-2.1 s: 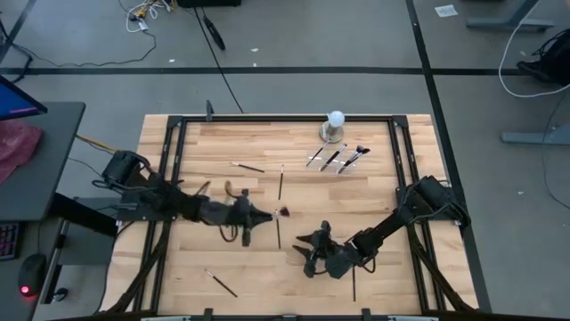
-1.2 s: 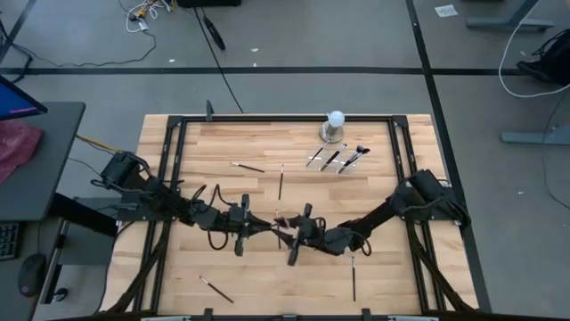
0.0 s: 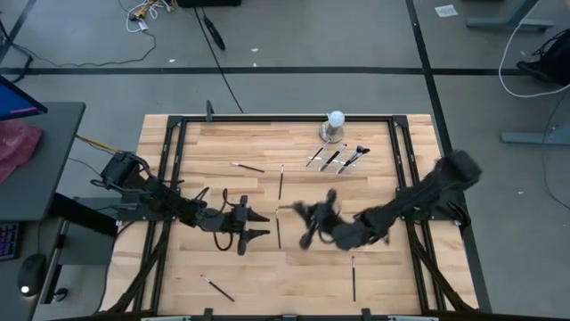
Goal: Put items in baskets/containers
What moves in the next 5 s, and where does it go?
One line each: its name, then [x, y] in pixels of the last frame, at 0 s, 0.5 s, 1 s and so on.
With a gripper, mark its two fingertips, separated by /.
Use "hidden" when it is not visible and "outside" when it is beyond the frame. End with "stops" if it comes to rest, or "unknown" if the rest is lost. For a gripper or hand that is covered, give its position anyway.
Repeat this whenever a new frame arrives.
large fluffy makeup brush: [293, 207] [320, 154] stops
robot's right gripper: [293, 204]/[293, 204] [317, 150]/[318, 149] [316, 149]/[317, 148] [320, 153]/[320, 153] [318, 154]/[322, 152] [318, 141]/[323, 138] [308, 135]/[313, 131] [301, 212]/[302, 206] [335, 274]/[337, 267] [357, 277]/[363, 273] [354, 273]/[358, 271]

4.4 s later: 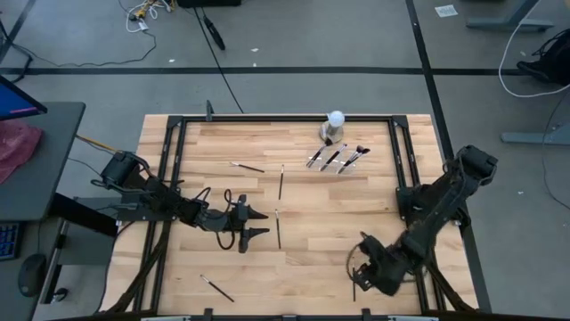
thin black makeup brush: [354, 279] hidden hidden hidden hidden hidden hidden hidden [336, 263] [333, 261] [329, 263]
robot's right gripper: [361, 276]/[367, 271] [356, 276]/[359, 273] [352, 269]/[354, 267] [346, 267]/[347, 266] [351, 260]/[355, 257] [358, 278]/[373, 274] [351, 271]/[362, 269] [333, 260]/[343, 253] [323, 259]/[332, 252] [319, 256]/[325, 249] [318, 255]/[320, 252]

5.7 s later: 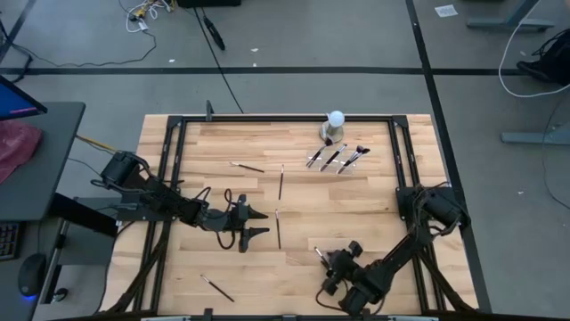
thin black makeup brush: [327, 263] [327, 262] [327, 262] [325, 261] [314, 263] [290, 267] [287, 265] [284, 262] [281, 260] [281, 261] [279, 249]
robot's left gripper: [269, 218]/[270, 229] [269, 218]/[269, 230] [269, 218]/[269, 230] [269, 219]/[269, 230] [271, 231]/[270, 244] [270, 243]/[267, 256] [266, 248]/[261, 262] [270, 249]/[266, 263] [268, 255]/[267, 259] [268, 259]/[268, 259] [276, 244]/[276, 245]
robot's right gripper: [321, 261]/[327, 253] [316, 258]/[320, 252] [322, 254]/[323, 253] [321, 253]/[321, 253] [305, 255]/[305, 255] [279, 264]/[279, 263] [270, 259]/[270, 258] [270, 259]/[270, 258] [270, 259]/[270, 258] [270, 258]/[271, 254] [288, 261]/[290, 247]

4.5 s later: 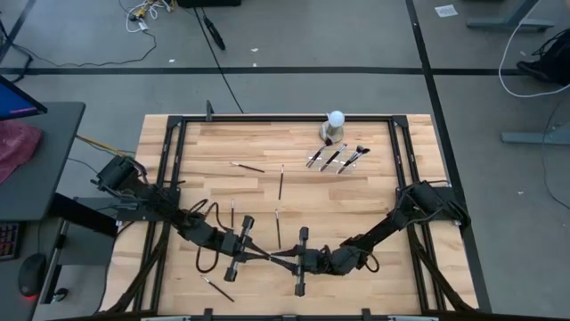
thin black makeup brush: [281, 261] [279, 249] [281, 245] [282, 246] [295, 238] [315, 207] [336, 176] [349, 157] stops
robot's left gripper: [268, 259]/[268, 259] [276, 244]/[276, 245] [284, 246]/[284, 246] [285, 245]/[285, 246] [280, 231]/[279, 242] [269, 222]/[270, 232] stops
robot's right gripper: [270, 258]/[271, 254] [288, 261]/[290, 247] [282, 253]/[284, 243] [282, 249]/[282, 248] [286, 235]/[287, 234] [329, 183]/[329, 182] [359, 143]/[360, 143] [353, 145]/[353, 145] [355, 141]/[356, 141] [357, 148]/[358, 148] [351, 152]/[351, 152]

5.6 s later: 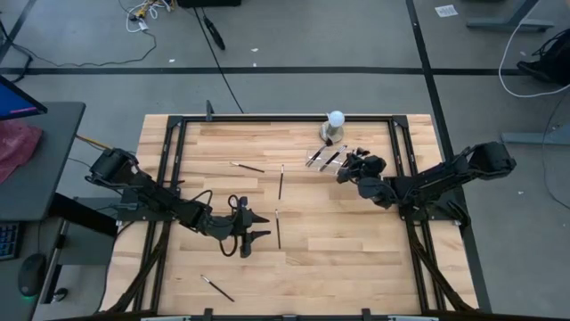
thin black makeup brush: [232, 218] [232, 218] [232, 218] [232, 218] [232, 218] [232, 218] [232, 218] [232, 218] [235, 225] [246, 234] [257, 242]
robot's left gripper: [270, 221]/[271, 231] [270, 221]/[271, 231] [270, 221]/[271, 231] [255, 220]/[258, 229] [222, 211]/[228, 217] [230, 207]/[238, 216] [232, 216]/[236, 221] [231, 217]/[232, 217] [238, 228]/[238, 229] [249, 230]/[249, 231] [264, 244]/[263, 245]
robot's right gripper: [347, 153]/[349, 153] [346, 152]/[355, 149] [334, 172]/[337, 168] [319, 215]/[319, 215] [293, 233]/[293, 232] [290, 228]/[290, 227] [289, 228]/[290, 227] [289, 224]/[289, 223] [288, 224]/[289, 223] [288, 226]/[288, 225] [270, 243]/[272, 232]

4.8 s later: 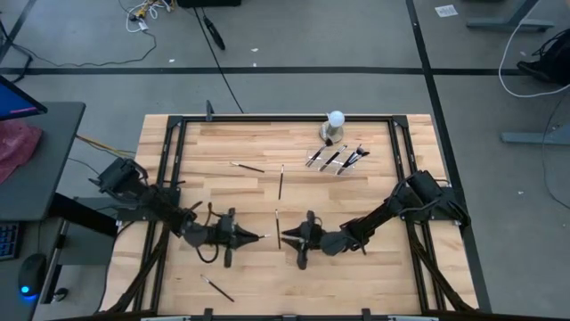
thin black makeup brush: [252, 238] [264, 248] [265, 245] [265, 247] [295, 212] [325, 178] [343, 157] hidden hidden hidden [332, 159]
robot's left gripper: [258, 237]/[258, 238] [266, 247]/[266, 248] [268, 244]/[268, 245] [268, 243]/[268, 245] [268, 231]/[268, 243] stops
robot's right gripper: [280, 238]/[282, 233] [268, 251]/[269, 240] [269, 254]/[270, 245] [270, 250]/[270, 249] [305, 228]/[305, 228] [355, 159]/[355, 159] [338, 152]/[339, 151] [327, 161]/[327, 161] [326, 160]/[331, 157] [332, 147]/[339, 142] [298, 194]/[302, 186]

